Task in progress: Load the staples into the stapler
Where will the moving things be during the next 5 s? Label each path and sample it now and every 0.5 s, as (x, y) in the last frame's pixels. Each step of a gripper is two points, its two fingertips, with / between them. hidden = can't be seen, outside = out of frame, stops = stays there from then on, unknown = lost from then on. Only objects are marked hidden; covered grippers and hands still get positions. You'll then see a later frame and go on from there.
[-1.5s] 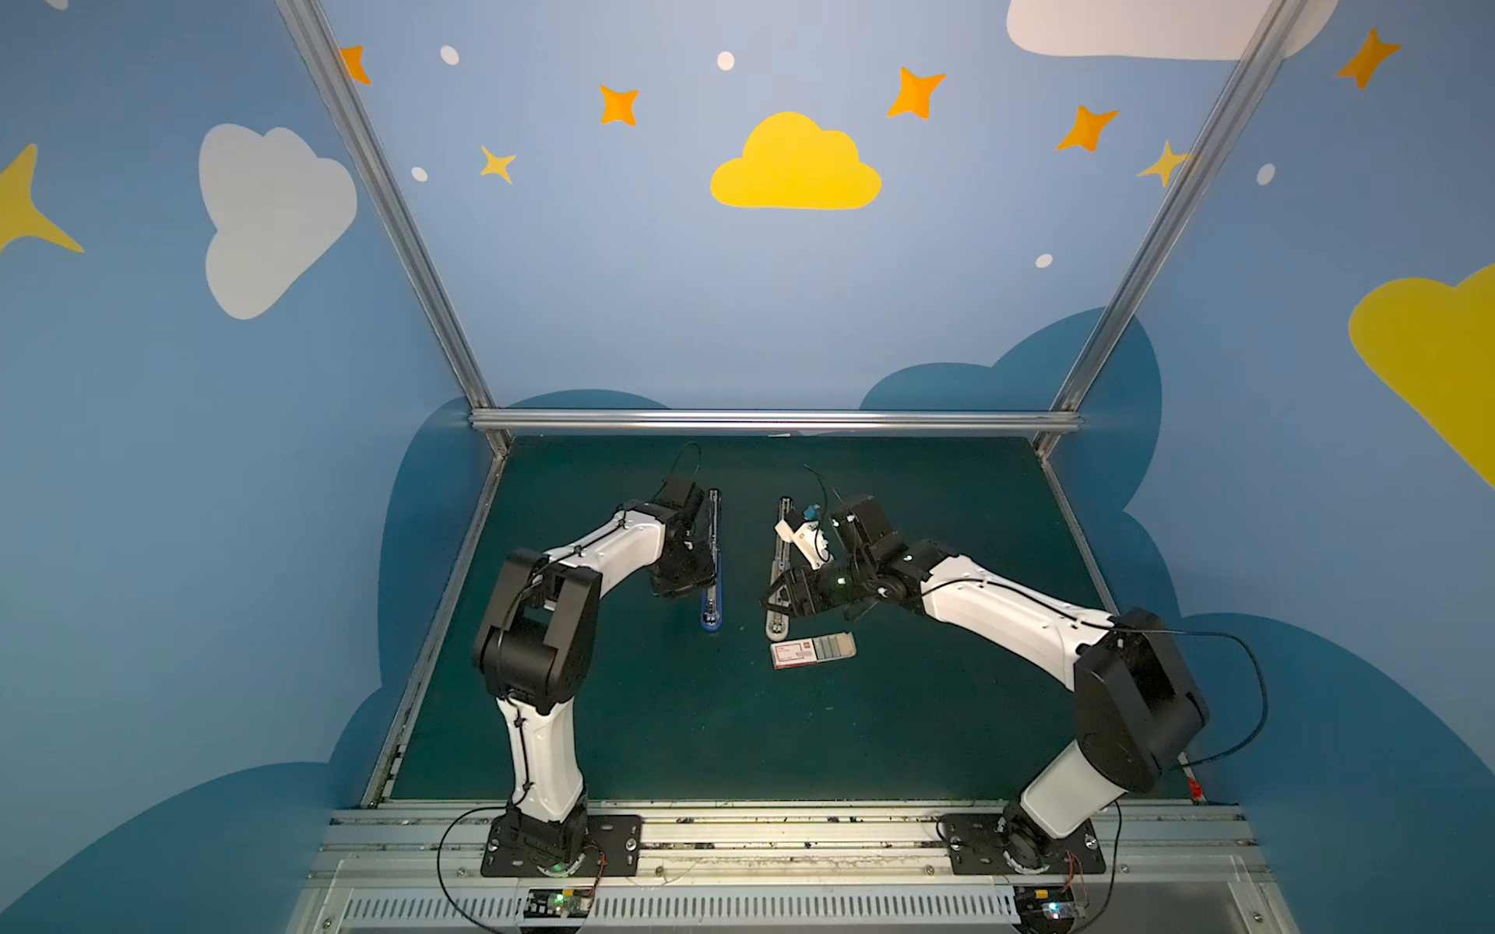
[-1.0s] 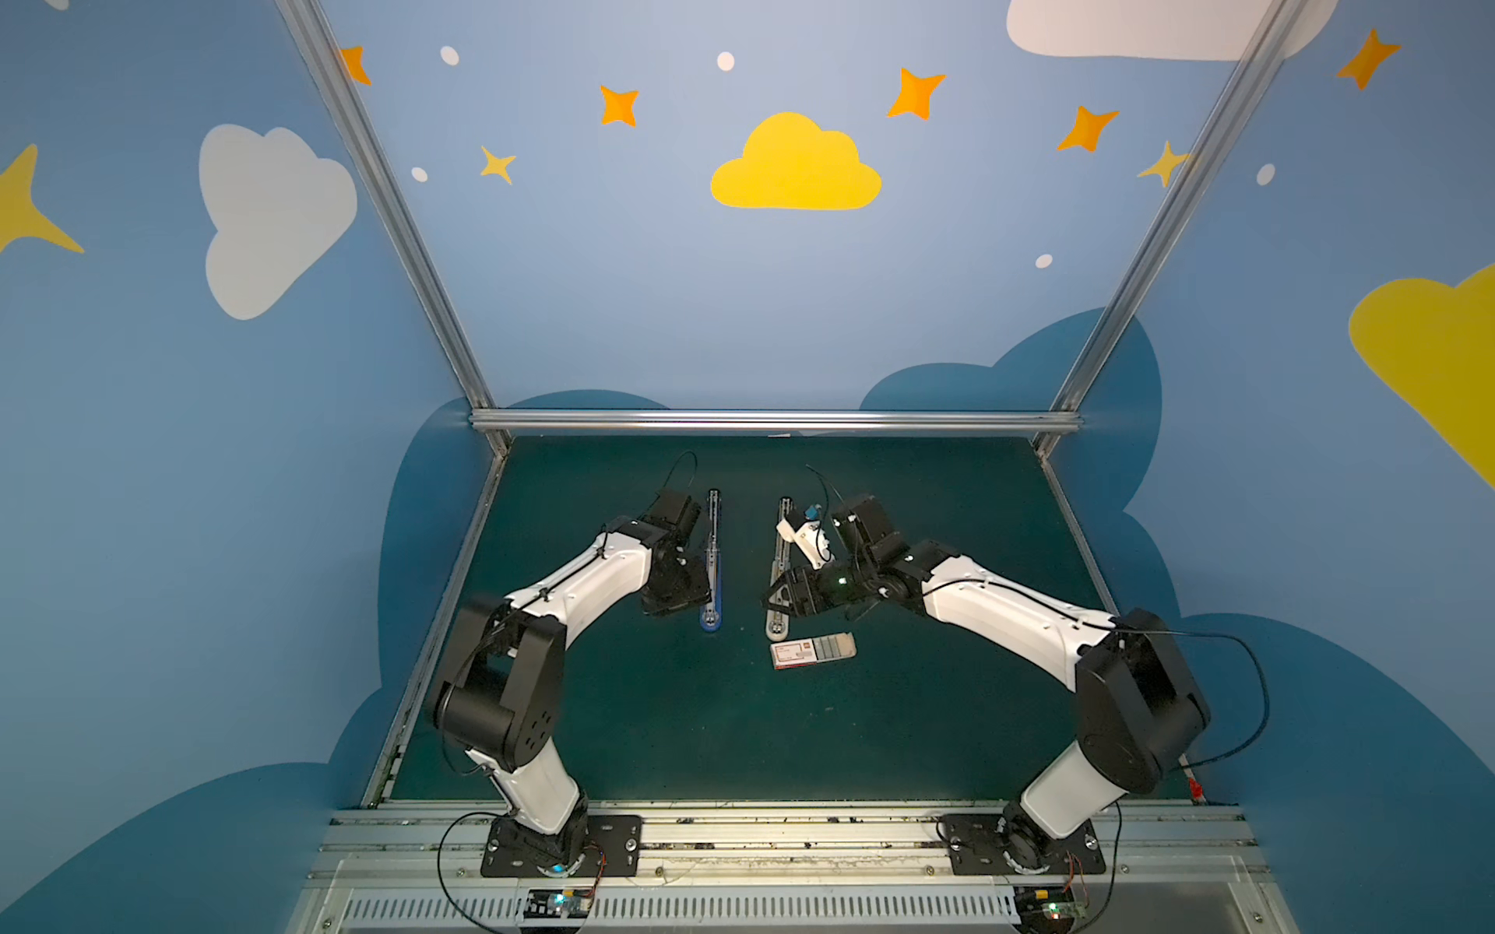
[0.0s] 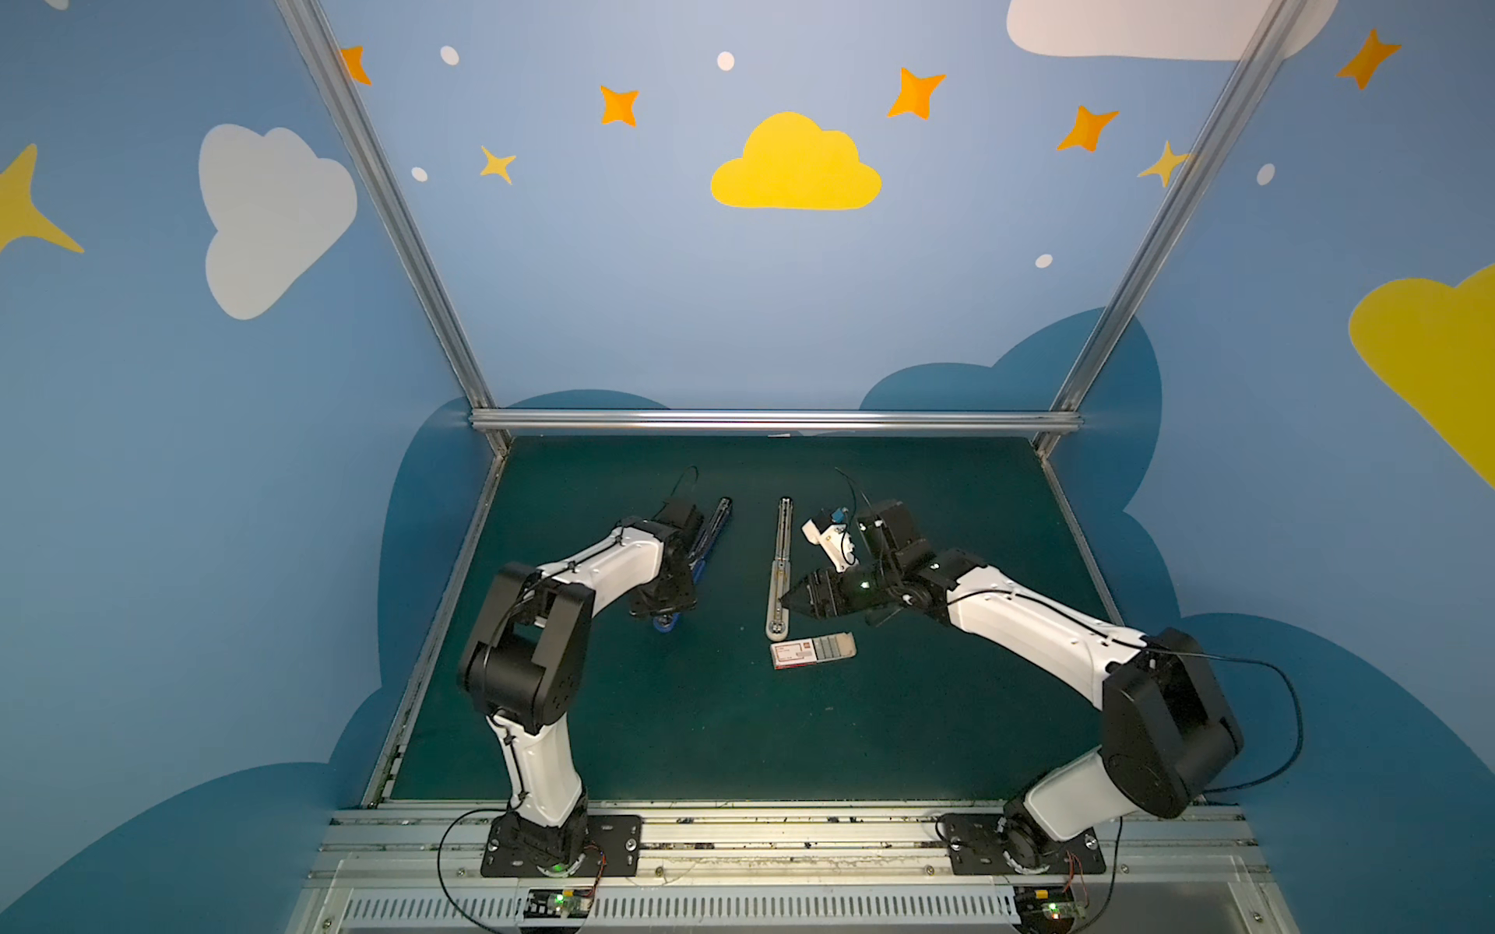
blue stapler: (694, 563) (695, 573) (695, 583) (696, 593) (689, 605) (690, 609) (691, 614) (696, 612) (701, 601) (706, 591) (708, 581)
left gripper: (659, 616)/(680, 619) (670, 605)/(690, 608) (681, 593)/(700, 597) (691, 581)/(710, 586) (686, 592)/(705, 596) (687, 591)/(706, 594) (687, 598)/(705, 600) (691, 595)/(710, 598) (691, 598)/(711, 600) (689, 608)/(709, 611) (679, 637)/(695, 644)
right gripper: (780, 598)/(785, 607) (779, 588)/(784, 597) (779, 578)/(783, 587) (778, 567)/(782, 577) (754, 534)/(756, 543) (747, 531)/(749, 540) (736, 521)/(738, 530) (722, 518)/(724, 532) (722, 513)/(724, 526) (724, 507)/(726, 518) (731, 497)/(733, 509)

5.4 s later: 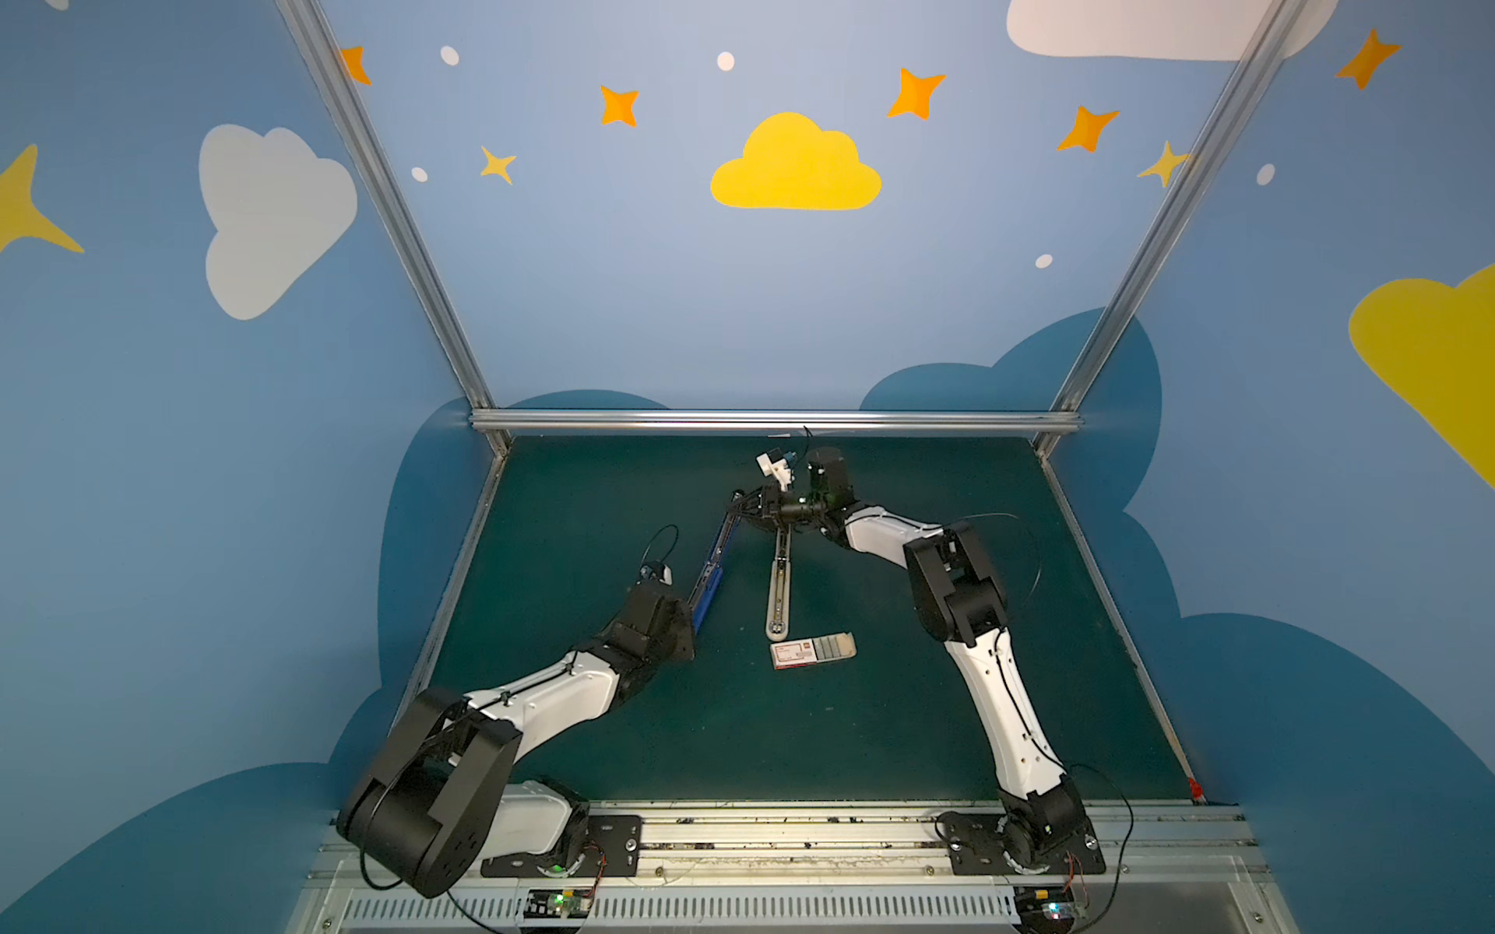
left gripper: (684, 628)/(701, 635) (690, 626)/(706, 633) (694, 624)/(711, 631) (695, 629)/(711, 636) (692, 634)/(708, 641) (691, 635)/(705, 642) (695, 623)/(709, 632) (698, 607)/(713, 619) (695, 602)/(710, 613) (690, 591)/(707, 599) (694, 587)/(713, 594)
right gripper: (731, 497)/(733, 509) (731, 497)/(733, 508) (728, 495)/(731, 504) (719, 502)/(723, 512) (712, 514)/(717, 524) (710, 522)/(715, 531) (710, 530)/(715, 540) (710, 539)/(715, 549) (702, 562)/(706, 572) (725, 574)/(730, 587) (764, 574)/(770, 587)

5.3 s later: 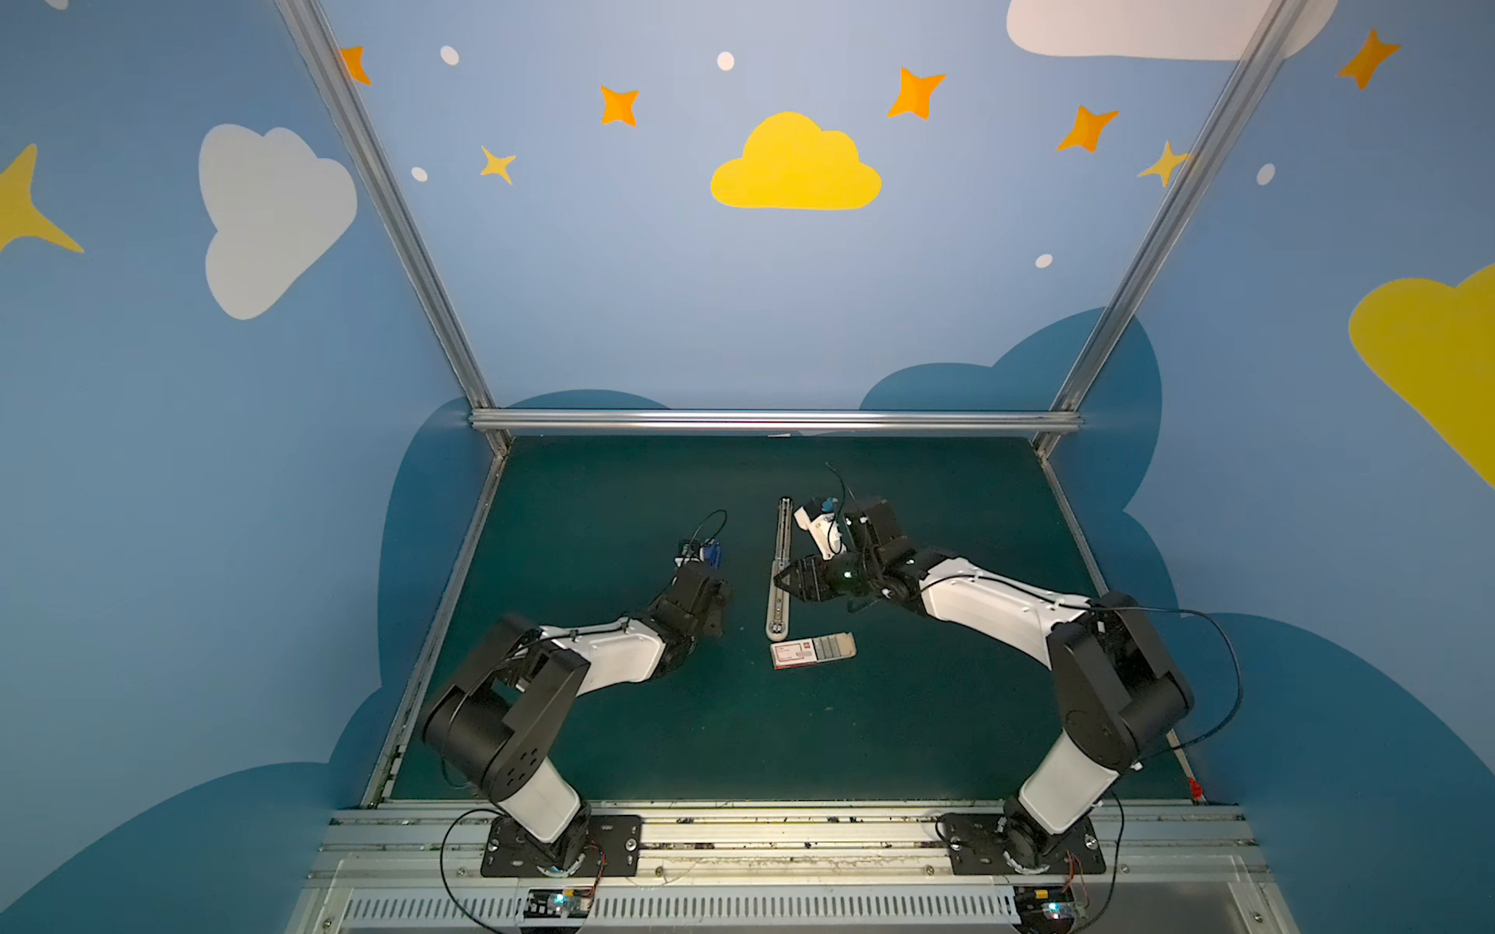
blue stapler: (705, 577) (701, 577) (703, 586) (703, 586) (703, 584) (675, 571) (638, 565) hidden (640, 560) stops
left gripper: (698, 593)/(717, 598) (691, 598)/(710, 602) (694, 591)/(713, 596) (696, 593)/(714, 597) (694, 595)/(713, 600) (664, 580)/(682, 585) (626, 577)/(647, 581) (670, 598)/(694, 600) (752, 626)/(776, 628) (766, 616)/(787, 619) (753, 615)/(772, 619)
right gripper: (776, 574)/(780, 586) (778, 574)/(782, 586) (783, 584)/(788, 593) (789, 586)/(793, 595) (791, 586)/(796, 595) (794, 588)/(799, 598) (797, 586)/(801, 595) (813, 595)/(818, 605) (841, 619)/(846, 628) (841, 634)/(846, 643) (843, 638)/(847, 646)

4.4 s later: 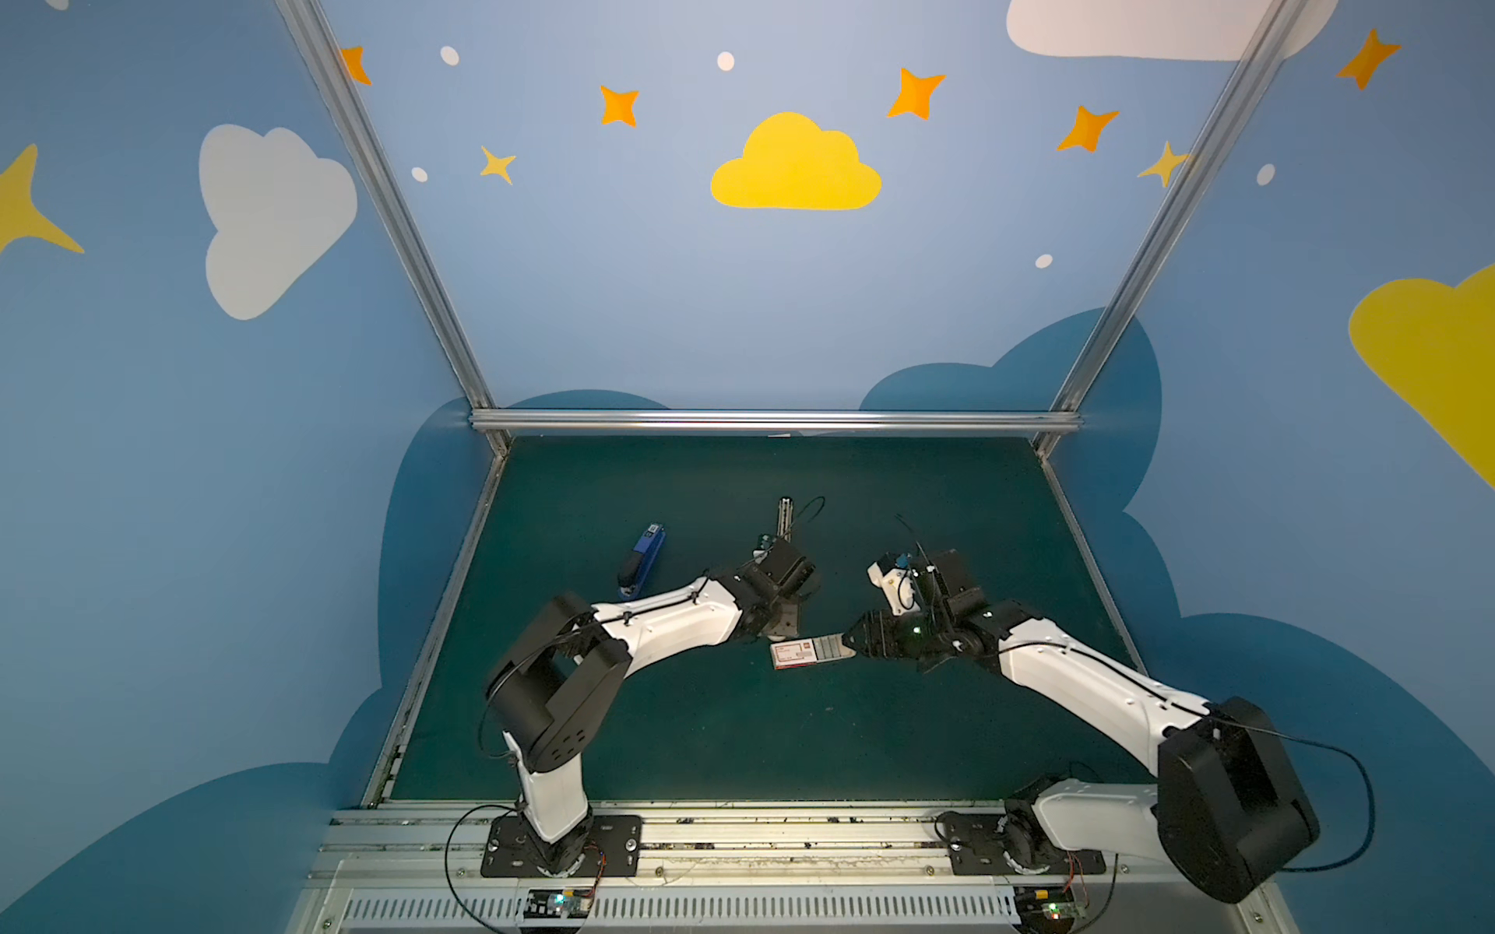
silver staple strip: (832, 647) (832, 647) (832, 647) (832, 647) (832, 647) (834, 645) (826, 615) (803, 580) (790, 573) stops
left gripper: (769, 616)/(790, 619) (755, 615)/(775, 619) (744, 619)/(762, 624) (738, 626)/(757, 633) (738, 626)/(757, 633) (737, 624)/(758, 631) (739, 597)/(751, 609) (760, 564)/(759, 583) (779, 555)/(775, 573) (787, 560)/(782, 577) (788, 568)/(785, 577)
right gripper: (841, 633)/(846, 642) (842, 637)/(847, 645) (841, 640)/(846, 647) (835, 642)/(841, 648) (832, 644)/(839, 649) (834, 642)/(840, 646) (828, 612)/(831, 618) (805, 578)/(808, 585) (792, 570)/(794, 578) stops

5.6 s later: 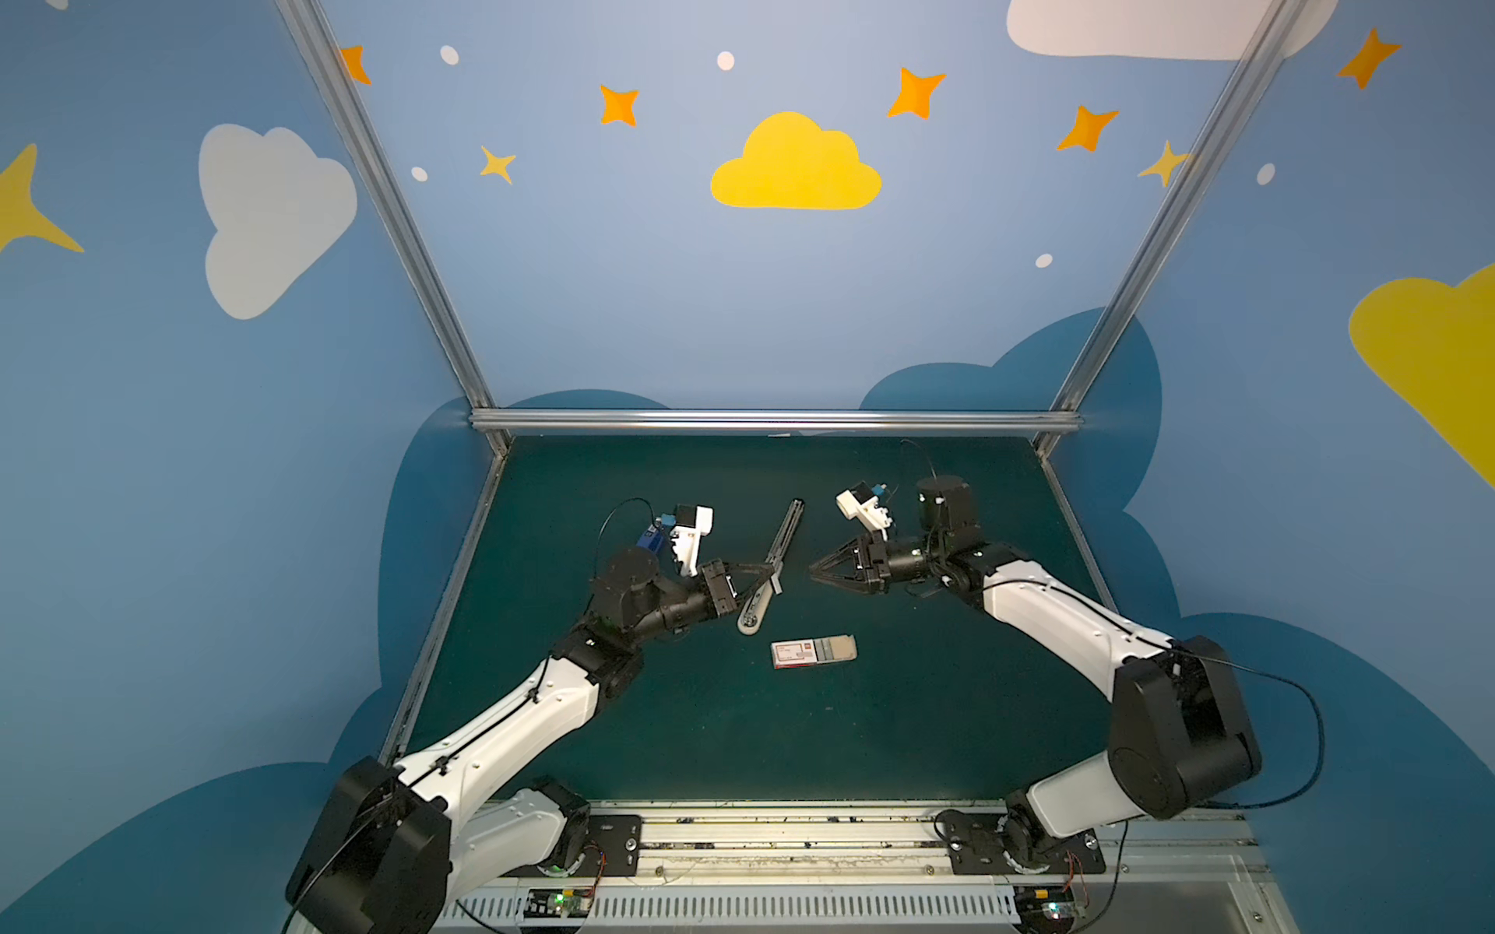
silver staple strip: (776, 584) (729, 607) (710, 616) hidden hidden hidden hidden hidden hidden hidden hidden
left gripper: (776, 572)/(773, 579) (726, 598)/(726, 605) (708, 607)/(708, 614) (728, 571)/(731, 576) (748, 547)/(753, 551) (768, 543)/(772, 546) (775, 542)/(780, 545) (774, 544)/(778, 546) (771, 547)/(776, 550) stops
right gripper: (808, 567)/(813, 579) (785, 595)/(792, 602) (745, 591)/(755, 598) (792, 601)/(798, 608) (822, 605)/(827, 612) (829, 598)/(834, 605) stops

